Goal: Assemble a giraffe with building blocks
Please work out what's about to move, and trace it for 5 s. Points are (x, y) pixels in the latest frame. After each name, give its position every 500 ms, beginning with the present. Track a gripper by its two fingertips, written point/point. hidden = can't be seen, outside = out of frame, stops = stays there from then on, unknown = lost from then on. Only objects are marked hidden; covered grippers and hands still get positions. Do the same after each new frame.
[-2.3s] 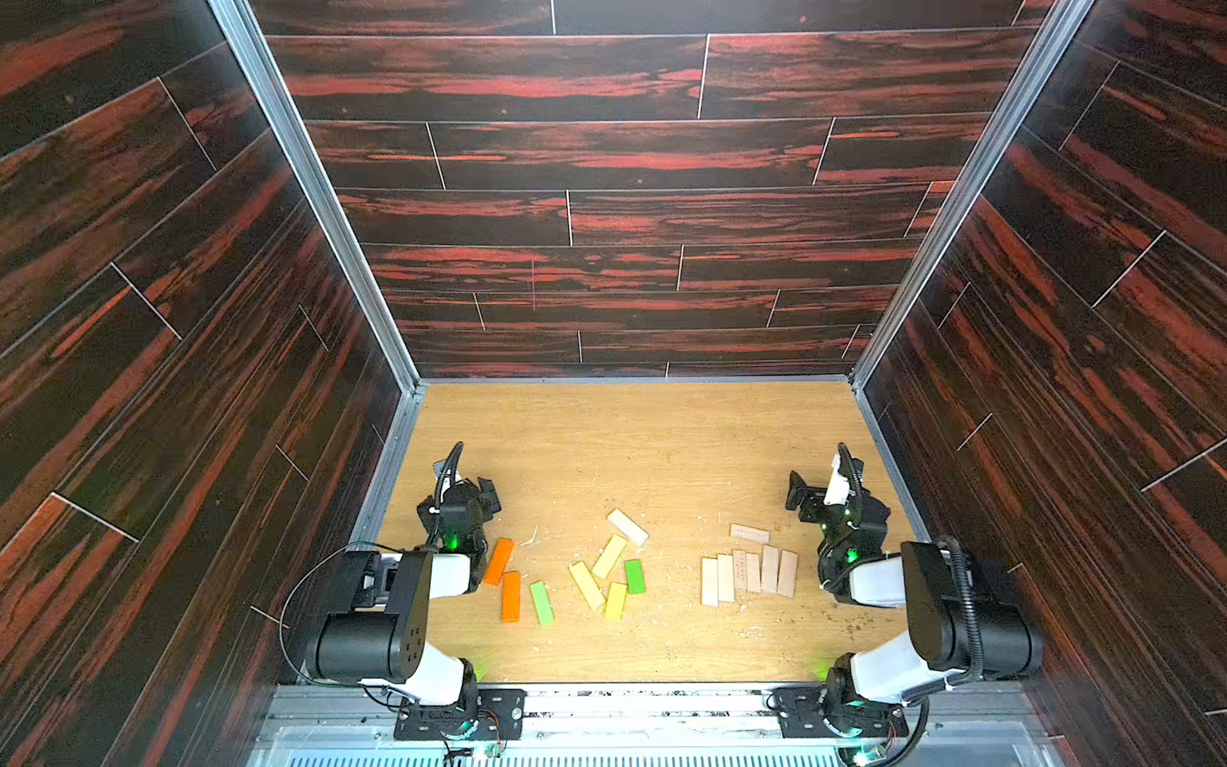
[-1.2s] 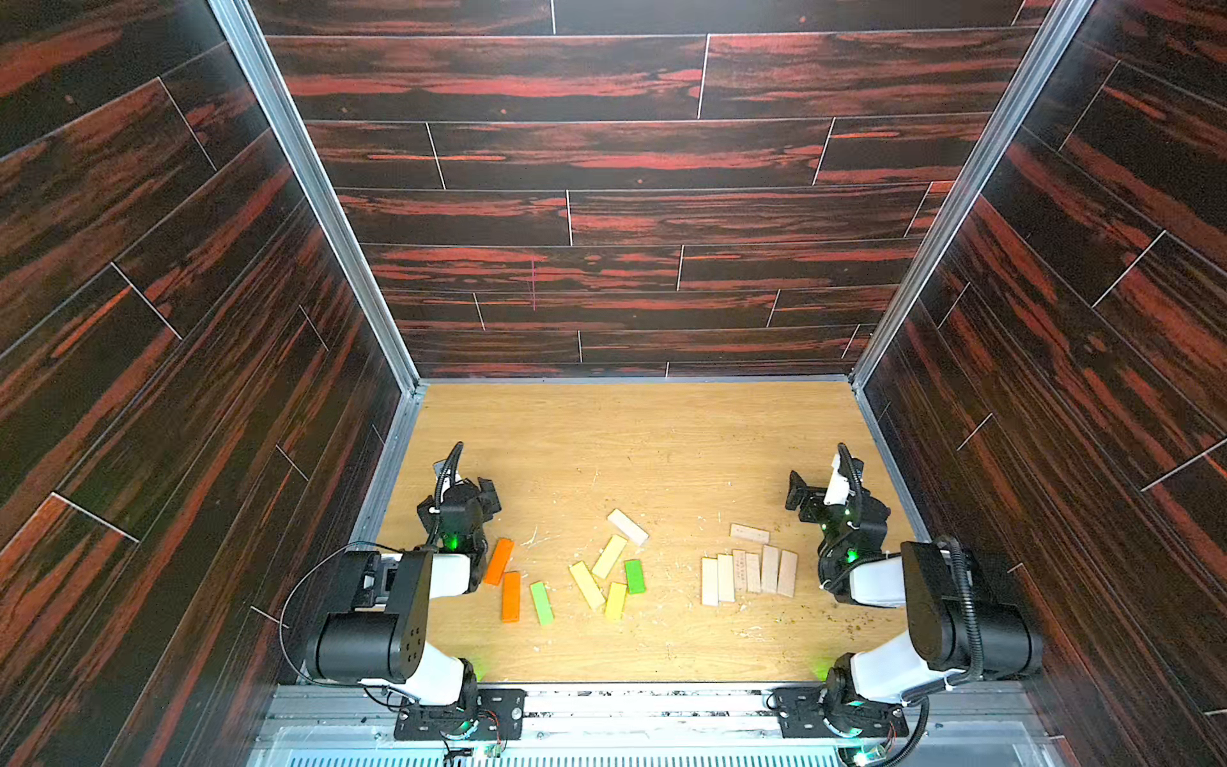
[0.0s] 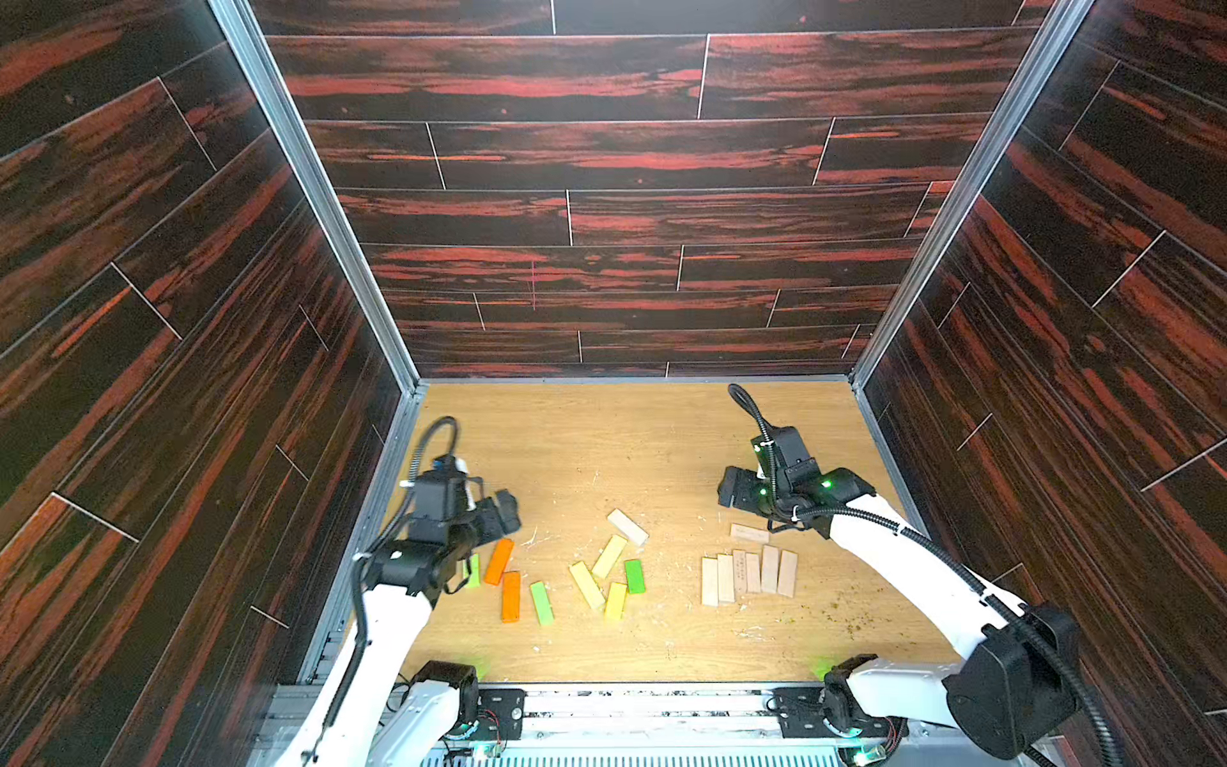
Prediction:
plain wooden block: (750, 533) (750, 533) (750, 533) (750, 533) (734, 499) (719, 464) (707, 452) (704, 454) hidden (704, 454) (704, 454)
robot's left gripper: (468, 520)/(516, 502) (516, 524)/(563, 514) (540, 524)/(585, 517) (545, 521)/(590, 515) (545, 521)/(590, 516) (546, 515)/(591, 511) (548, 517)/(592, 513) (548, 518)/(593, 515) (544, 520)/(588, 516) (546, 551)/(587, 546) (560, 556)/(601, 552)
robot's right gripper: (724, 483)/(767, 496) (735, 503)/(778, 520) (732, 516)/(775, 531) (729, 523)/(771, 535) (735, 522)/(769, 531) (710, 449)/(743, 455) (691, 436)/(722, 439) (686, 440)/(725, 443) (682, 462)/(727, 463) (666, 566)/(709, 569) (674, 573)/(716, 580)

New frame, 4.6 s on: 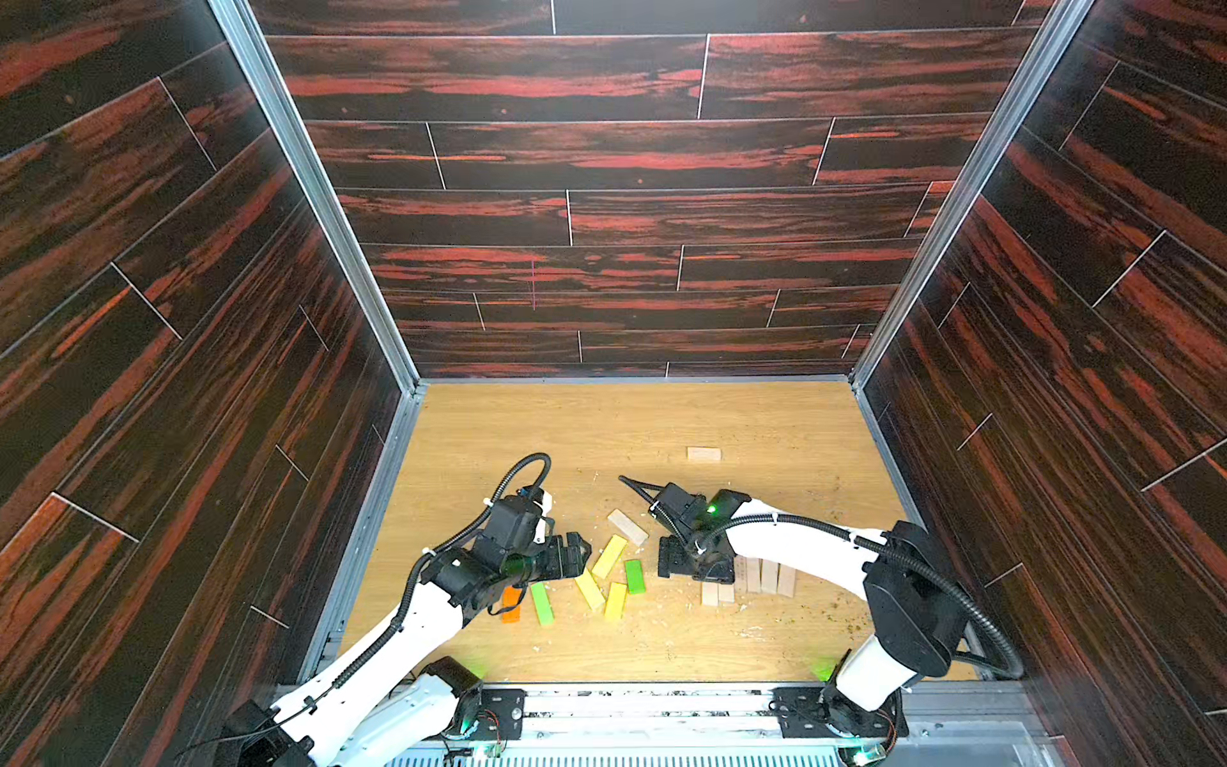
plain wooden block: (709, 581) (709, 581) (709, 581) (711, 581) (711, 583) (710, 553) (728, 489) (732, 469) stops
robot's left gripper: (549, 555)/(590, 550) (563, 556)/(603, 552) (569, 559)/(609, 556) (569, 559)/(609, 556) (570, 559)/(609, 556) (574, 557)/(610, 555) (583, 542)/(620, 540) (590, 531)/(627, 530) stops
robot's right gripper: (667, 565)/(710, 570) (678, 575)/(720, 582) (677, 570)/(716, 578) (674, 567)/(714, 575) (688, 575)/(723, 583) (701, 558)/(714, 561) (725, 472)/(738, 476) (726, 459)/(739, 462) (725, 464)/(740, 467) (718, 469)/(751, 474) (726, 477)/(751, 482)

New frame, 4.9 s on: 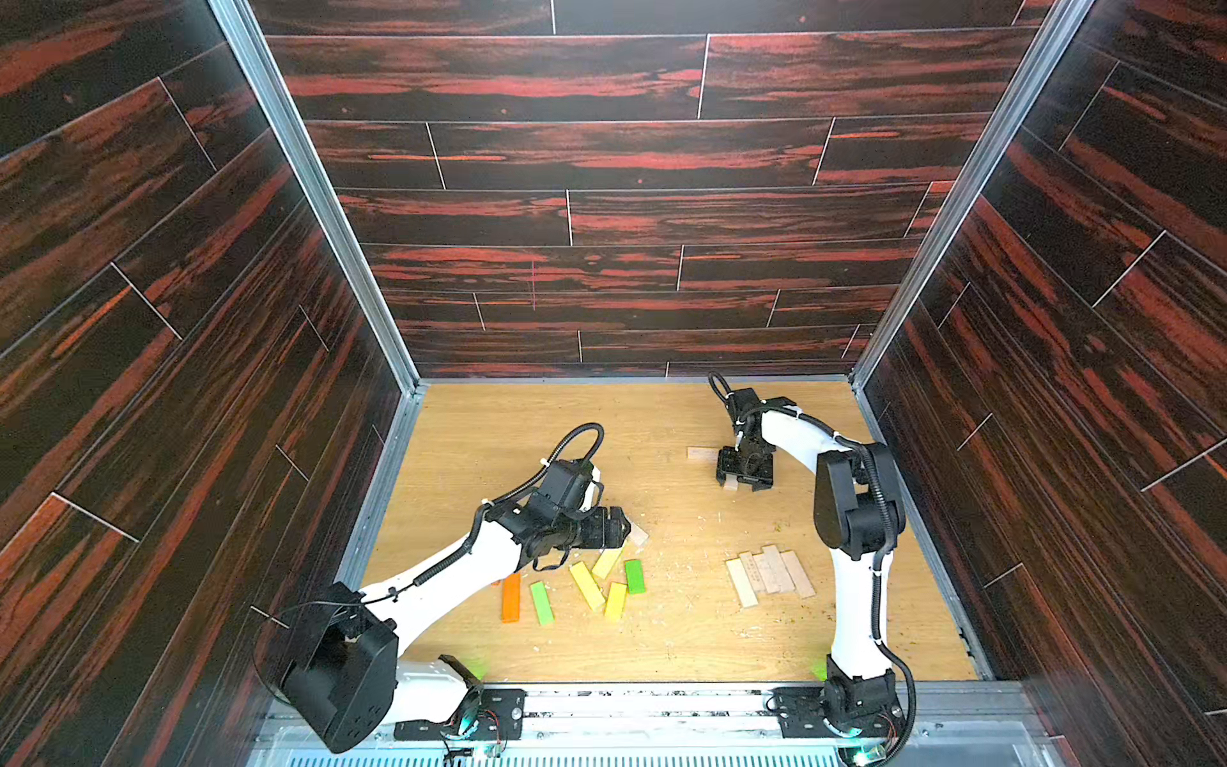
robot's left gripper: (591, 530)/(630, 529) (594, 527)/(632, 527) (593, 526)/(632, 526) (592, 526)/(631, 526) (591, 526)/(630, 525) (591, 525)/(629, 525) (591, 525)/(629, 525) (590, 525)/(629, 525) (590, 526)/(629, 525) (574, 514)/(615, 512) (524, 511)/(566, 502)
robot's right gripper: (724, 478)/(753, 482) (729, 470)/(741, 472) (726, 468)/(738, 471) (722, 468)/(737, 470) (717, 468)/(733, 470) (720, 469)/(733, 470) (720, 470)/(732, 471) (721, 471)/(733, 471) (717, 477)/(742, 479) (701, 475)/(732, 472) (634, 490)/(662, 480)

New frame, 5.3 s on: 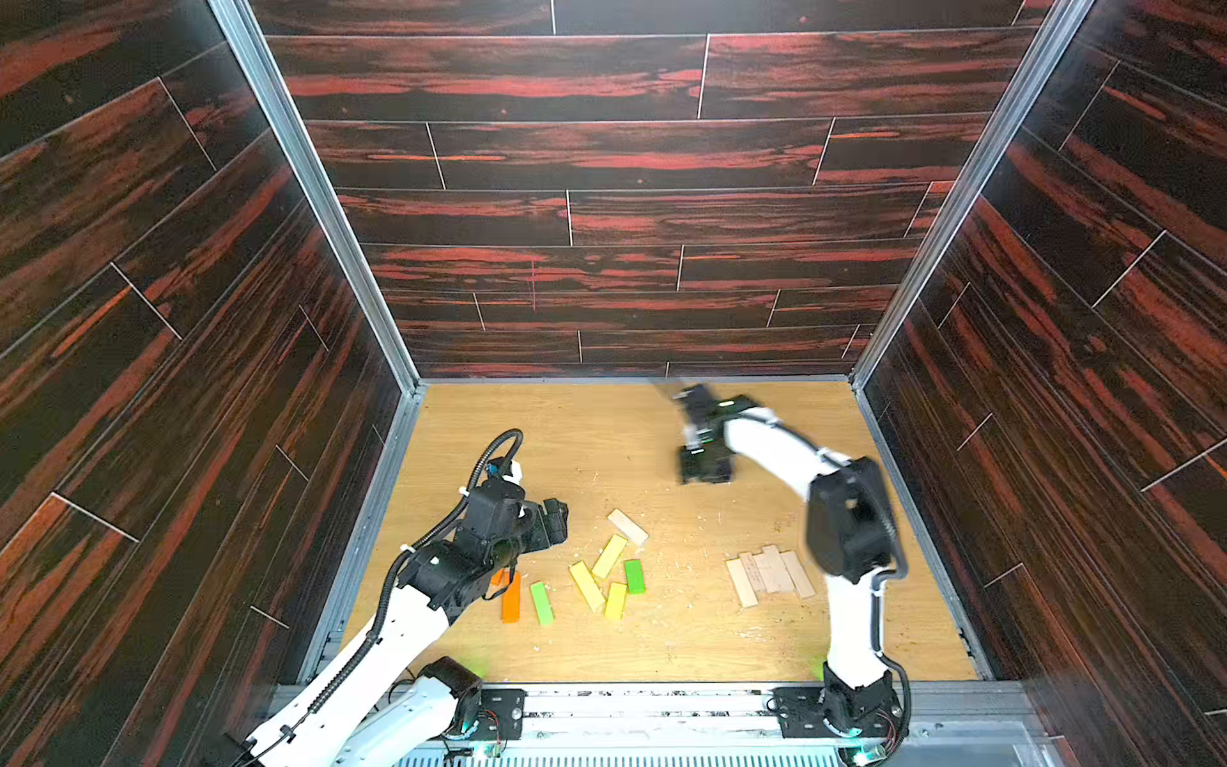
plain wooden block: (627, 525) (627, 525) (627, 525) (627, 525) (627, 525) (627, 525) (627, 525) (627, 525) (639, 525) (671, 525) (702, 525)
robot's left gripper: (523, 519)/(566, 509) (548, 520)/(583, 512) (554, 520)/(588, 512) (554, 519)/(588, 512) (554, 519)/(588, 512) (552, 518)/(588, 510) (550, 519)/(587, 511) (538, 522)/(575, 514) stops
robot's right gripper: (681, 476)/(708, 474) (760, 448)/(760, 448) (749, 443)/(749, 443) (742, 449)/(743, 449) (735, 448)/(735, 448) (737, 446)/(744, 450) (707, 487)/(727, 491) (639, 510)/(661, 502) (627, 531)/(648, 518) (632, 531)/(644, 524) (698, 533)/(710, 531)

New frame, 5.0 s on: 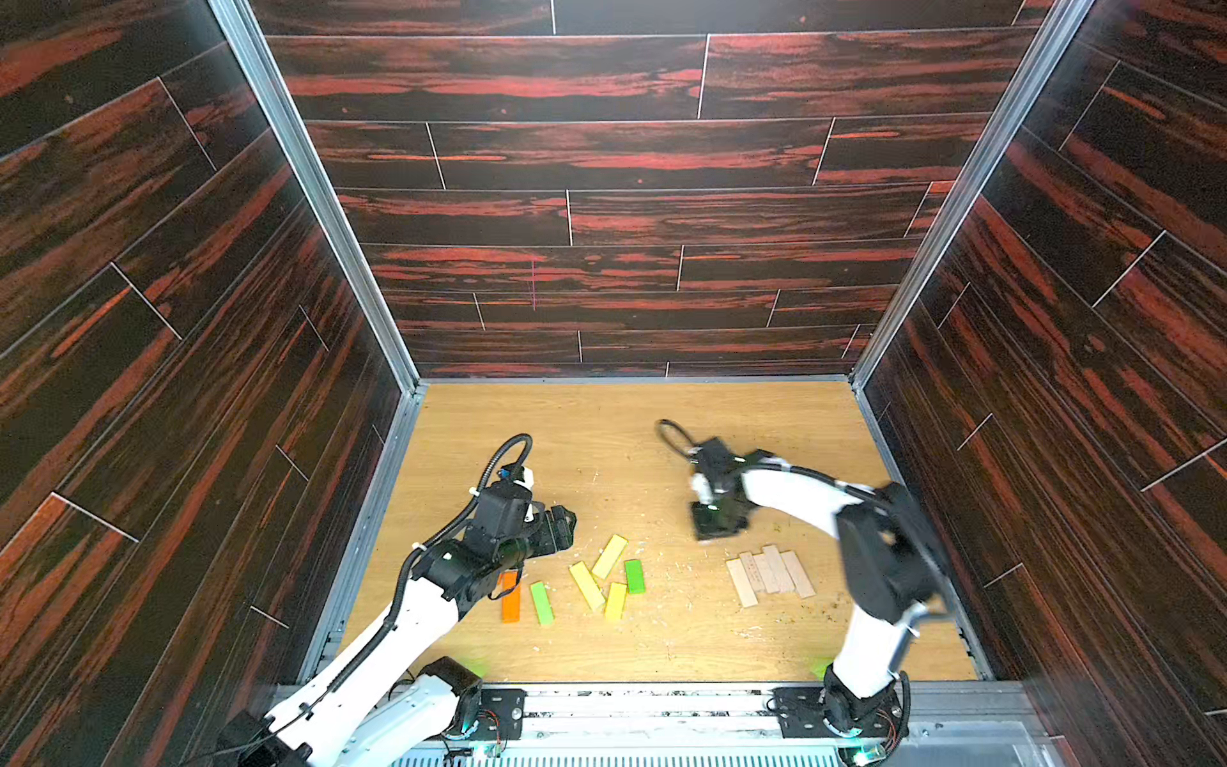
plain wooden block: (702, 525) (740, 532) (743, 522) (740, 514) (734, 506) stops
robot's right gripper: (698, 533)/(710, 531) (735, 537)/(747, 539) (738, 528)/(750, 531) (731, 515)/(742, 518) (727, 508)/(742, 512) (731, 507)/(744, 510) (730, 506)/(743, 509) (725, 507)/(737, 509) (723, 504)/(735, 505) (722, 503)/(738, 505) (726, 509)/(752, 511)

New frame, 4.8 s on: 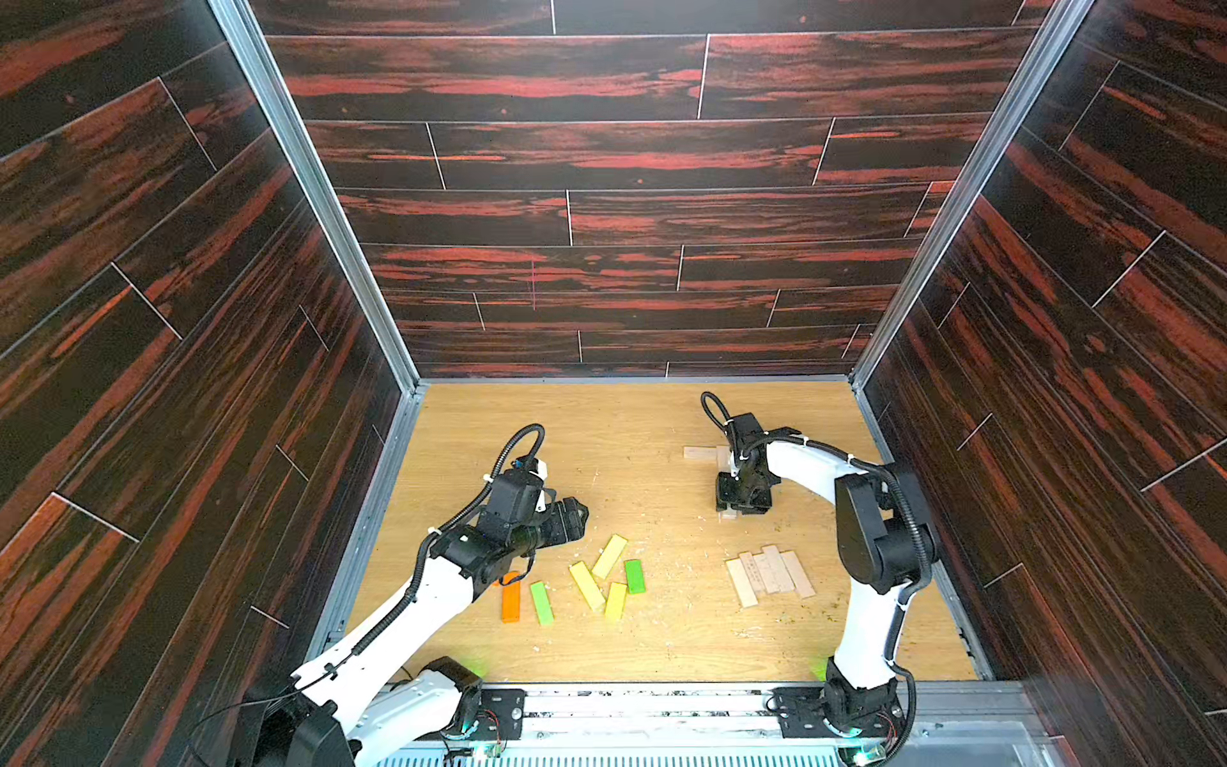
plain wooden block: (742, 583) (742, 583) (742, 583) (739, 583) (734, 573) (738, 560) (737, 553) (735, 545) stops
robot's right gripper: (720, 504)/(744, 506) (722, 537)/(751, 539) (730, 586)/(760, 589) (728, 589)/(750, 592) (725, 578)/(740, 579) (736, 568)/(750, 570) (737, 562)/(751, 564) (730, 550)/(743, 551) stops

